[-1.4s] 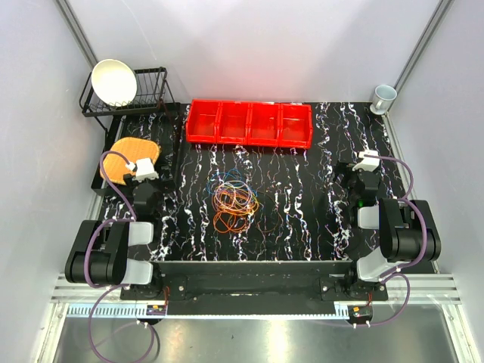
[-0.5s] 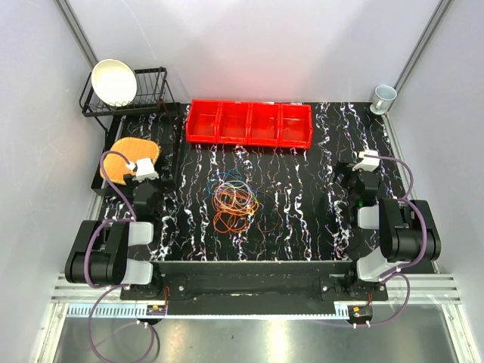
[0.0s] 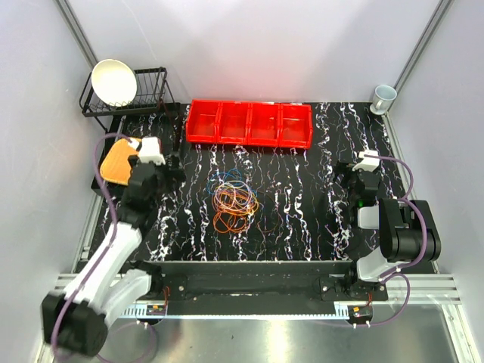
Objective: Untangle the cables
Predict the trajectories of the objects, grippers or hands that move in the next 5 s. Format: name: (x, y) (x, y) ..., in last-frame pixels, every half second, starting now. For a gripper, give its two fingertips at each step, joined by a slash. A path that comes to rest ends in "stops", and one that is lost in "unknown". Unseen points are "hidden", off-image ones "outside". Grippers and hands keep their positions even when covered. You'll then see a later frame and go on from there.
pink cable: (233, 197) (233, 197) (233, 197) (233, 197) (233, 197) (233, 197) (234, 197) (229, 169) (224, 140) (233, 167) (234, 185)
robot's left gripper: (153, 163)/(180, 161) (154, 189)/(174, 175) (189, 205)/(209, 200) (200, 208)/(215, 205) (204, 212)/(216, 210) (210, 206)/(217, 205) (216, 199)/(216, 199) (212, 166)/(212, 166) (202, 120)/(202, 120) (220, 151)/(220, 151) (222, 173)/(222, 173)
robot's right gripper: (336, 165)/(359, 169) (336, 165)/(359, 169) (325, 153)/(350, 155) (289, 152)/(300, 157) (285, 156)/(298, 162) (285, 158)/(297, 164) (284, 160)/(295, 167) (283, 160)/(294, 167) (282, 160)/(293, 167) (280, 159)/(287, 161) (271, 165)/(276, 161)

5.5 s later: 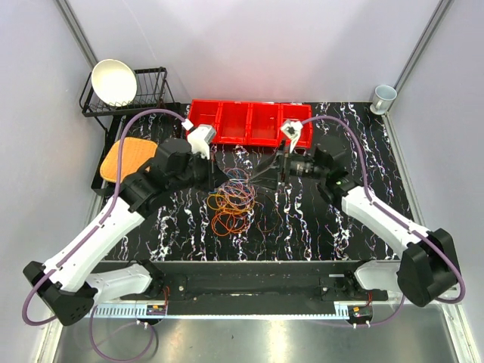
pink cable: (238, 191) (244, 203) (243, 207) (243, 166) (258, 131) (285, 104) (291, 105) (291, 112) (291, 122) (287, 124) (286, 124)
robot's left gripper: (229, 178)/(229, 178) (239, 187)/(239, 187) (237, 188)/(243, 190) (190, 203)/(216, 207) (179, 207)/(205, 210) stops
robot's right gripper: (248, 180)/(254, 169) (239, 187)/(247, 177) (242, 183)/(242, 183) (247, 155)/(247, 155) (262, 108)/(262, 108) (293, 88)/(293, 88) (300, 90)/(300, 90) (300, 98)/(300, 98) (297, 106)/(298, 106) (292, 105)/(311, 112) (284, 110)/(305, 117)

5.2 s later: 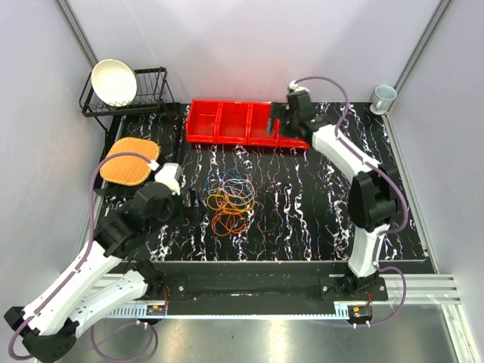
robot's left gripper: (181, 207)/(206, 209) (175, 205)/(201, 207) (175, 207)/(201, 207) (188, 207)/(209, 205) (195, 190)/(213, 182) (201, 189)/(217, 177) (206, 191)/(216, 183) (210, 187)/(215, 183) (202, 194)/(219, 182) (208, 192)/(221, 184) (214, 186)/(214, 186)
robot's right gripper: (269, 129)/(292, 132) (281, 147)/(302, 155) (271, 159)/(291, 166) (268, 163)/(286, 169) (266, 162)/(283, 168) stops

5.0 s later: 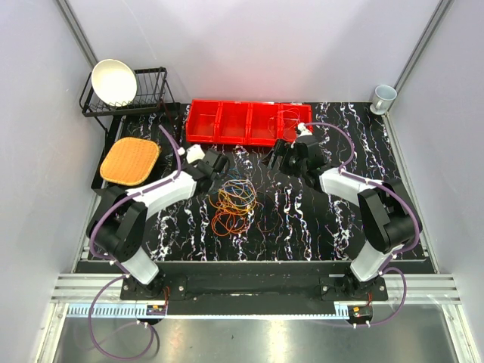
yellow cable: (233, 199) (235, 185) (238, 163) (236, 175) (232, 206) (228, 236) (226, 240) stops
robot's left gripper: (214, 186)/(214, 186) (220, 158)/(220, 158) (240, 117)/(240, 117) (231, 124)/(231, 124) (234, 188)/(234, 188) (226, 213)/(226, 213) (232, 225)/(232, 225) (242, 226)/(242, 226) (245, 226)/(245, 226) (247, 225)/(247, 225) (249, 223)/(249, 223)
robot's right gripper: (263, 162)/(280, 167) (263, 162)/(280, 167) (262, 162)/(279, 167) (261, 163)/(279, 167) (261, 163)/(278, 166) (262, 165)/(279, 169) (260, 181)/(274, 186) (253, 219)/(266, 221) (250, 230)/(260, 231) (243, 232)/(250, 232) (243, 232)/(247, 232)

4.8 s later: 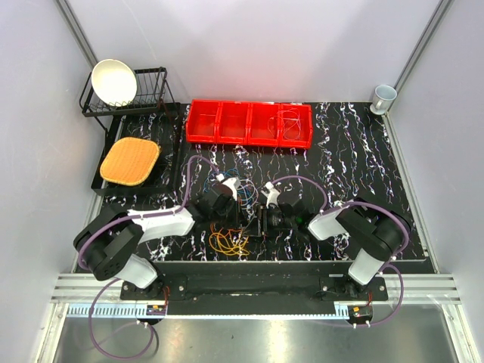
yellow cable: (229, 242) (230, 242) (242, 232) (248, 204) (253, 175) (264, 145) (266, 122) (262, 113) (264, 121) (265, 124) (264, 128)
robot's left gripper: (248, 224)/(248, 224) (249, 223)/(249, 223) (214, 213)/(235, 214) (166, 212)/(191, 211) (157, 205)/(185, 203) (161, 203)/(189, 203) stops
robot's right gripper: (242, 233)/(248, 232) (246, 232)/(246, 232) (253, 223)/(253, 223) (264, 196)/(264, 196) (267, 165)/(267, 165) (279, 133)/(279, 133) (274, 101)/(274, 101) (272, 98)/(272, 98) (278, 110)/(278, 110) (281, 114)/(281, 114) (265, 113)/(282, 112)

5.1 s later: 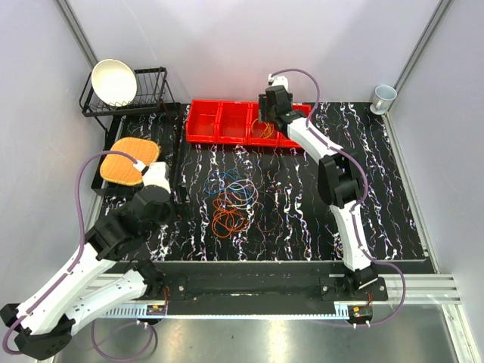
dark brown cable: (262, 211) (262, 211) (262, 211) (262, 211) (262, 211) (262, 211) (259, 209) (240, 186) (225, 152) (217, 125) (229, 118)
white cable: (241, 194) (241, 194) (241, 194) (241, 194) (241, 194) (241, 194) (241, 193) (238, 192) (240, 197) (226, 197) (231, 198)
robot's left gripper: (164, 203)/(193, 203) (175, 199)/(203, 198) (204, 194)/(227, 194) (216, 195)/(235, 194) (223, 190)/(236, 189) (227, 192)/(231, 192) (228, 190)/(228, 190) (228, 158)/(228, 158) (219, 126)/(219, 126) (209, 93)/(209, 93) (213, 104)/(213, 104)
robot's right gripper: (265, 115)/(282, 114) (265, 119)/(284, 119) (266, 119)/(286, 118) (268, 118)/(288, 118) (269, 117)/(289, 118) (270, 117)/(290, 118) (270, 117)/(289, 118) (270, 117)/(290, 120) (267, 118)/(286, 121) (263, 120)/(281, 122) (272, 108)/(272, 108)

